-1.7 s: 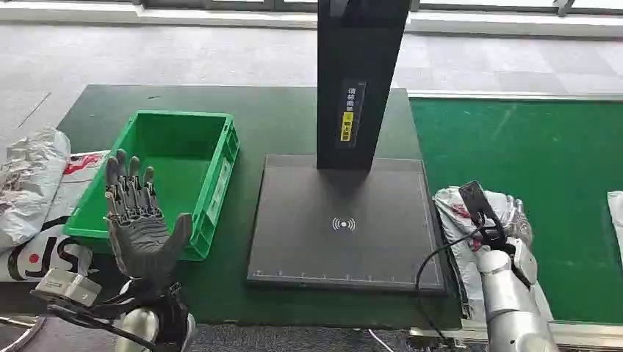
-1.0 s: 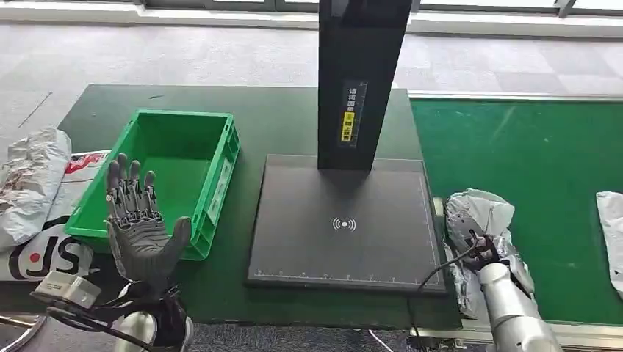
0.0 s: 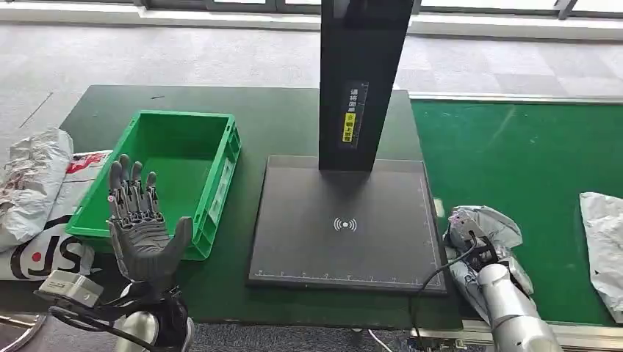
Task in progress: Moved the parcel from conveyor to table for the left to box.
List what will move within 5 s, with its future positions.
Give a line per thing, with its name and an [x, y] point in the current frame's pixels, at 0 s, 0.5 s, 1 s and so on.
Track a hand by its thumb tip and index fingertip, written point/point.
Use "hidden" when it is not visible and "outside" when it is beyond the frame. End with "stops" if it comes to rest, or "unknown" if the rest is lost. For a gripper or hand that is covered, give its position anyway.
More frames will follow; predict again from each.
grey parcel bag with red print and black stripe: [489, 261] [486, 231] [483, 202] [447, 187] [358, 193] [343, 193] [330, 210] [323, 237] stops
white parcel bag with small red mark: [604, 253] [601, 254] [597, 256] [593, 257] [588, 259] [583, 260] [577, 261] [570, 262] [560, 261] [550, 260] [540, 260]
left robot hand: [186, 220]/[116, 163] [183, 218]/[110, 164] [179, 217]/[104, 164] [181, 214]/[105, 162] [189, 211]/[116, 157] [188, 210]/[116, 158] [189, 209]/[118, 159] [193, 206]/[122, 156] [197, 202]/[128, 153] [240, 200]/[179, 144] [287, 204]/[238, 140]
right robot hand: [456, 234]/[470, 220] [461, 214]/[482, 200] [467, 194]/[494, 181] [438, 182]/[465, 169] [358, 183]/[374, 169] [348, 188]/[360, 167] [337, 197]/[355, 163] [334, 202]/[370, 151] [373, 180]/[462, 123] [424, 177]/[549, 141] [464, 175]/[617, 154]

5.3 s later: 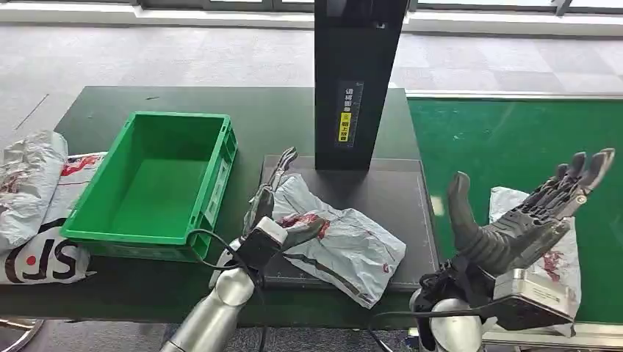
grey parcel bag with red print and black stripe: [323, 237] [323, 237] [323, 237] [323, 238] [323, 240] [323, 242] [321, 244] [314, 235] [302, 204] [257, 165] [201, 131]
white parcel bag with small red mark: [534, 260] [526, 260] [516, 260] [505, 259] [495, 258] [487, 257] [482, 255] [478, 254] [474, 253] stops
white parcel bag with SF logo: hidden hidden [620, 208] [617, 216] [614, 222] [611, 228] [609, 233] [606, 238] [603, 242] [597, 245] [591, 246]
left robot hand: [322, 223]/[290, 150] [333, 230]/[308, 159] [331, 234]/[327, 169] [334, 235]/[340, 173] [335, 238]/[343, 182] [334, 241]/[343, 200] [330, 244]/[338, 222] [325, 234]/[331, 213] [314, 205]/[315, 183] [263, 163]/[259, 143] [205, 120]/[197, 104]
right robot hand: [460, 174]/[610, 151] [455, 174]/[599, 149] [460, 173]/[608, 151] [469, 170]/[621, 148] [474, 168]/[622, 151] [477, 167]/[622, 152] [479, 164]/[622, 152] [478, 166]/[622, 152] [478, 170]/[622, 157] [477, 180]/[621, 168] [477, 186]/[621, 176]

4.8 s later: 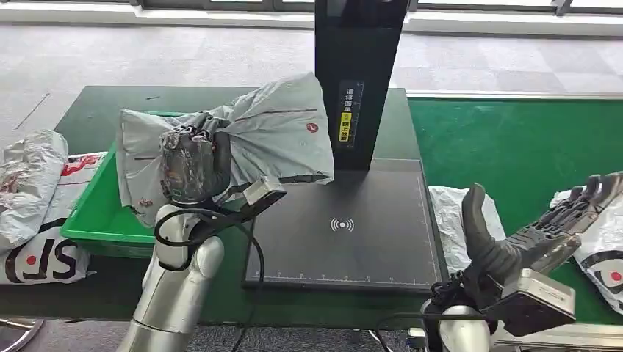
grey parcel bag with red print and black stripe: [226, 145] [164, 111] [155, 123] [142, 139] [134, 148] [131, 158] [132, 170] [132, 178] stops
white parcel bag with SF logo: [594, 246] [588, 247] [584, 246] [579, 246] [574, 245] [570, 245] [565, 244] [561, 244] [558, 245] stops
left robot hand: [227, 137]/[221, 122] [173, 94]/[161, 78] [165, 106]/[150, 89] [153, 121]/[135, 102] [142, 129]/[122, 112] [134, 134]/[104, 113] [128, 137]/[76, 104] [111, 135]/[45, 94] [134, 154]/[62, 101] [175, 182]/[96, 116] [183, 198]/[104, 125]
right robot hand: [477, 185]/[621, 175] [478, 188]/[620, 178] [479, 190]/[618, 182] [478, 193]/[616, 184] [477, 193]/[617, 184] [476, 193]/[617, 183] [475, 193]/[618, 182] [473, 192]/[616, 180] [479, 192]/[603, 175] [482, 195]/[581, 172] [473, 201]/[555, 175]

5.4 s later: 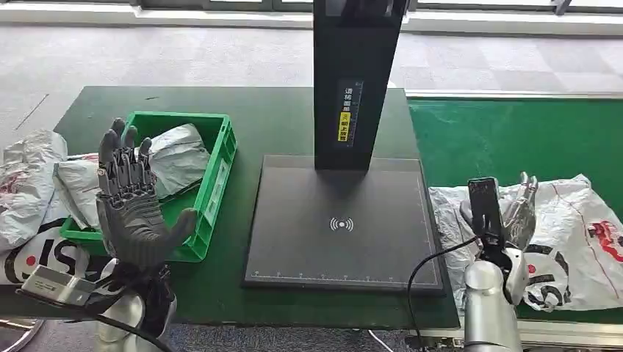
white parcel bag with small red mark: [471, 253] [471, 253] [471, 253] [471, 253] [471, 253] [470, 253] [467, 253] [469, 249] [490, 213] [516, 193] [525, 186]
white parcel bag with SF logo: [555, 245] [555, 245] [555, 245] [555, 245] [553, 245] [551, 245] [548, 246] [547, 246] [550, 246] [541, 245] [534, 244]
left robot hand: [190, 211]/[110, 131] [192, 216]/[113, 135] [194, 220]/[116, 139] [195, 220]/[118, 140] [198, 220]/[121, 141] [201, 220]/[126, 143] [201, 221]/[128, 145] [199, 222]/[125, 147] [192, 225]/[114, 151] [192, 221]/[115, 146] [193, 220]/[116, 144]
right robot hand: [465, 205]/[533, 178] [453, 218]/[510, 193] [441, 230]/[489, 206] [443, 232]/[492, 207] [441, 231]/[482, 209] [441, 232]/[471, 215] [440, 234]/[462, 225] [448, 230]/[470, 221] [495, 204]/[520, 191] [528, 199]/[555, 186] [533, 197]/[559, 183]

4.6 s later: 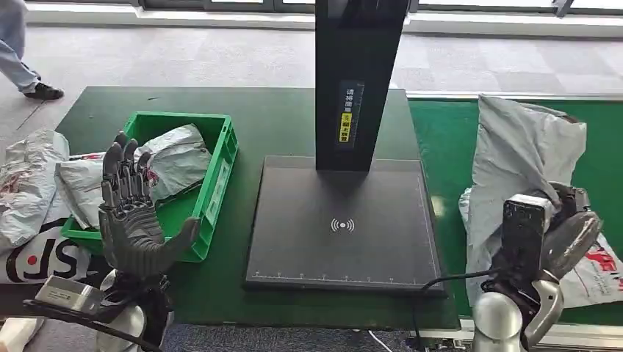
white parcel bag with small red mark: [521, 193] [526, 185] [442, 187] [358, 189] [341, 208] [342, 230] [342, 234] [342, 234] [342, 234] [342, 234] [345, 241]
white parcel bag with SF logo: [539, 245] [532, 244] [525, 245] [517, 245] stops
left robot hand: [192, 221]/[115, 145] [193, 220]/[117, 144] [202, 217]/[128, 140] [210, 214]/[139, 136] [213, 212]/[141, 134] [213, 210]/[141, 133] [273, 209]/[228, 132] [308, 220]/[279, 149] [333, 234]/[316, 172] [340, 240]/[332, 192] [338, 239]/[338, 208]
right robot hand: [533, 199]/[560, 186] [532, 196]/[559, 182] [453, 189]/[476, 173] [374, 181]/[394, 163] [351, 187]/[378, 151] [342, 196]/[378, 138] [428, 181]/[572, 141] [471, 180]/[621, 158] [497, 184]/[622, 179] stops

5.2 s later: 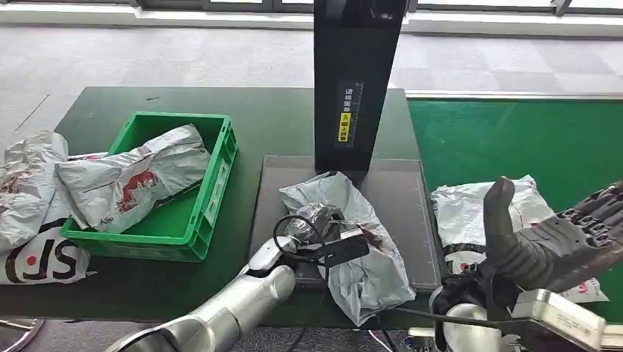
white parcel bag with small red mark: [348, 245] [331, 220] [269, 189] [206, 158] [167, 165] [159, 174] [155, 178] [153, 182] stops
left robot hand: [336, 237]/[339, 214] [330, 210]/[329, 189] [258, 181]/[251, 162] [187, 153]/[173, 135] [151, 159]/[127, 142] [146, 165]/[119, 152] [145, 166]/[105, 152] [144, 167]/[91, 148] [141, 168]/[80, 132] [127, 164]/[61, 140] [75, 151]/[12, 173]
right robot hand: [504, 180]/[622, 187] [518, 178]/[622, 195] [521, 181]/[622, 202] [524, 184]/[622, 209] [524, 190]/[622, 216] [522, 192]/[622, 217] [516, 190]/[622, 211] [510, 190]/[622, 206] [505, 189]/[621, 199] [496, 188]/[619, 188] [482, 188]/[619, 178]

